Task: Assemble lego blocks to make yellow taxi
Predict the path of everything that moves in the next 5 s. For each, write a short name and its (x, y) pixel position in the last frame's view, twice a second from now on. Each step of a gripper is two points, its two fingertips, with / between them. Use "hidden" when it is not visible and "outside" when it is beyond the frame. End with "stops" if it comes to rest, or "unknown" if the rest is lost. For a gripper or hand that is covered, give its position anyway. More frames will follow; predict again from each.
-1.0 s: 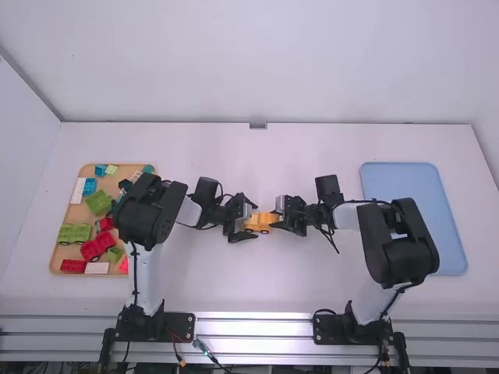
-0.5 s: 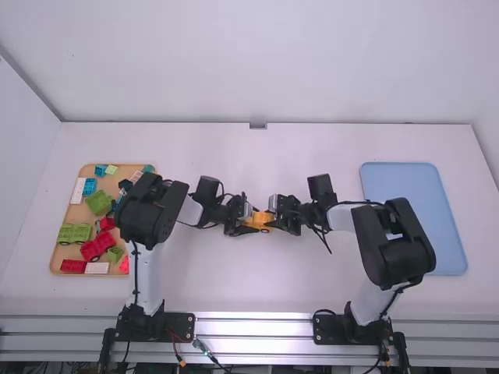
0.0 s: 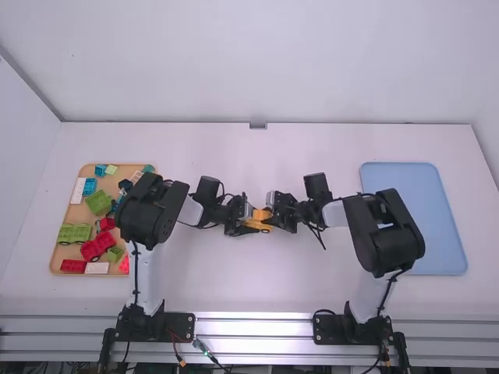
yellow wheeled car base: (258, 223) (258, 222) (257, 221) (256, 220) (257, 220) (259, 221) (259, 221) (259, 220) (258, 219) (255, 218) (275, 215)
yellow car roof block: (263, 215) (262, 215) (260, 214) (259, 213) (259, 213) (260, 213) (260, 213) (260, 215) (258, 215) (254, 213) (275, 210)
robot's left gripper: (260, 213)/(259, 230) (260, 212)/(259, 229) (259, 212)/(259, 229) (258, 211)/(258, 228) (259, 212)/(259, 228) (260, 211)/(260, 228) (260, 207)/(260, 232) (257, 205)/(258, 232) (241, 190)/(244, 219) (236, 188)/(240, 217) (231, 186)/(236, 214)
robot's right gripper: (261, 221)/(262, 212) (261, 222)/(261, 213) (259, 221)/(259, 212) (258, 220)/(258, 211) (258, 222)/(258, 212) (258, 220)/(258, 209) (256, 223)/(256, 205) (262, 225)/(264, 206) (256, 227)/(258, 208) (251, 226)/(253, 210) (263, 213)/(266, 198)

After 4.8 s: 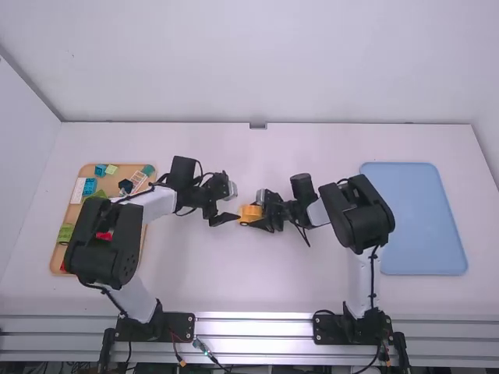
yellow wheeled car base: (253, 217) (309, 212) (366, 208) (399, 208) (398, 215) stops
yellow car roof block: (252, 211) (310, 208) (368, 205) (402, 206) (402, 213) (402, 213) hidden hidden (402, 213) stops
robot's left gripper: (235, 188)/(239, 216) (229, 178)/(235, 207) (221, 166)/(233, 193) (220, 165)/(232, 191) (215, 158)/(232, 181) (195, 137)/(220, 160) (172, 151)/(199, 167) (158, 185)/(177, 188) (162, 215)/(168, 216) (165, 220)/(165, 220) (160, 214)/(160, 214)
robot's right gripper: (249, 222)/(251, 206) (318, 189)/(330, 177) (386, 200)/(404, 196) (389, 208)/(410, 208) (385, 207)/(417, 211) (398, 177)/(438, 183) (385, 177)/(420, 182) (354, 204)/(374, 204) (353, 215)/(361, 215) (358, 214)/(359, 215) (358, 214)/(358, 214)

